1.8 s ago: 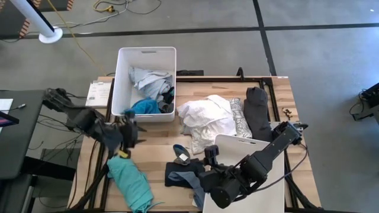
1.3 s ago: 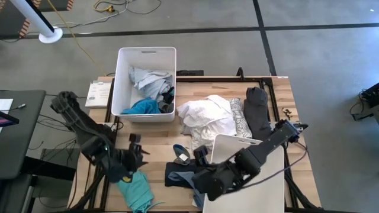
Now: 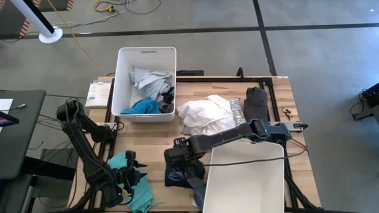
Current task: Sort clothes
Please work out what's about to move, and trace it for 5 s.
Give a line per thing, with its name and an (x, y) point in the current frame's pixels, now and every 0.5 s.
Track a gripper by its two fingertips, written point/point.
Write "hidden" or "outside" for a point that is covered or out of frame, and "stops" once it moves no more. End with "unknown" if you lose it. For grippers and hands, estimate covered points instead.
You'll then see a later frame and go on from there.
robot's left gripper: (147, 166)/(147, 173) (149, 161)/(150, 168) (152, 157)/(153, 163) (154, 159)/(156, 166) (154, 162)/(156, 169) (155, 160)/(157, 167) (156, 160)/(158, 167) (155, 163)/(156, 170) (153, 168)/(153, 175) stops
robot's right gripper: (181, 167)/(178, 157) (177, 163)/(176, 153) (170, 165)/(170, 154) (166, 165)/(166, 155) (166, 165)/(165, 155) (166, 165)/(166, 155) (166, 165)/(166, 155) (166, 165)/(166, 155) (159, 166)/(159, 155) (160, 168)/(161, 158) (179, 160)/(181, 150)

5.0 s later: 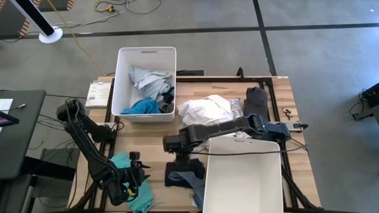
gray sock with white label: hidden hidden hidden hidden hidden hidden hidden hidden (150, 108) (149, 79) (155, 73)
robot's right gripper: (179, 160)/(181, 150) (183, 161)/(184, 154) (178, 169)/(178, 162) (180, 167)/(181, 159) (180, 168)/(181, 159) (182, 165)/(182, 164) (176, 160)/(176, 160) (168, 140)/(168, 140) (156, 104)/(156, 104) (151, 76)/(151, 76) (154, 70)/(154, 69)

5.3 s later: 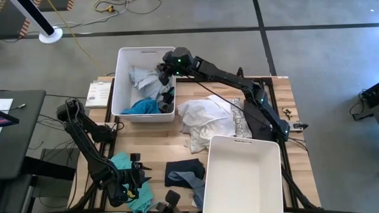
gray sock with white label: (162, 72) (163, 79) (164, 87) stops
robot's right gripper: (158, 67)/(159, 65) (156, 73)/(162, 65) (159, 99)/(162, 88) (178, 150)/(176, 137) (179, 181)/(176, 167) (181, 185)/(180, 172) (179, 182)/(179, 169) (181, 186)/(181, 174) (183, 182)/(183, 170) (183, 178)/(183, 167) (183, 173)/(183, 172)

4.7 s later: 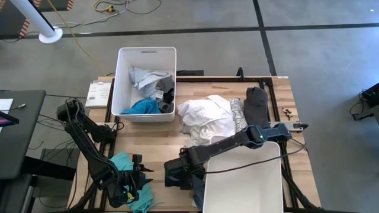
slate blue sock: (192, 186) (192, 186) (186, 181) (179, 173) (177, 168) (175, 164) (173, 160) (158, 128) (146, 97) (143, 78) (146, 71)
robot's left gripper: (154, 172)/(153, 179) (154, 171)/(154, 178) (159, 167)/(159, 174) (167, 156)/(169, 170) (178, 153)/(180, 167) (180, 161)/(180, 166) (176, 161)/(176, 161) (156, 121)/(156, 121) (133, 76)/(133, 76) (142, 69)/(142, 70) (149, 62)/(149, 62)
robot's right gripper: (183, 176)/(183, 169) (183, 173)/(183, 173) (178, 169)/(178, 169) (176, 163)/(176, 163) (173, 164)/(173, 164) (173, 162)/(173, 162) (181, 163)/(181, 160) (189, 168)/(189, 156) (193, 181)/(193, 169) (196, 188)/(196, 175) (198, 191)/(198, 178)

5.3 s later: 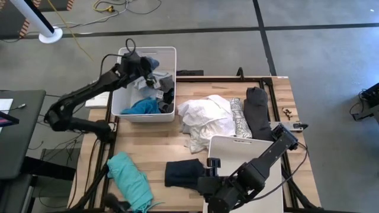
slate blue sock: (149, 66) (152, 73) stops
robot's left gripper: (152, 64)/(152, 64) (151, 68)/(155, 74) (148, 64)/(153, 71) (149, 72)/(153, 79) (154, 82)/(156, 90) (152, 105)/(150, 114) (150, 124)/(146, 134) (154, 143)/(149, 153) (157, 159)/(152, 169) (160, 168)/(155, 177) (165, 170)/(159, 180)

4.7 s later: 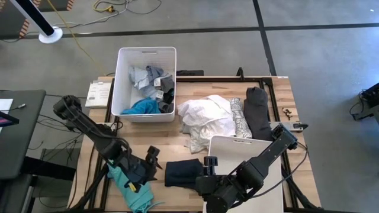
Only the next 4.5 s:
robot's left gripper: (162, 169)/(157, 179) (167, 171)/(162, 183) (172, 166)/(168, 178) (174, 169)/(170, 182) (175, 166)/(172, 179) (175, 166)/(172, 179) (175, 162)/(172, 175) (178, 165)/(176, 174) (176, 168)/(176, 169) (174, 161)/(173, 162)
robot's right gripper: (196, 190)/(195, 176) (196, 190)/(195, 176) (196, 190)/(196, 177) (196, 191)/(195, 177) (195, 190)/(195, 176) (194, 189)/(194, 175) (190, 186)/(190, 173) (189, 183)/(189, 169) stops

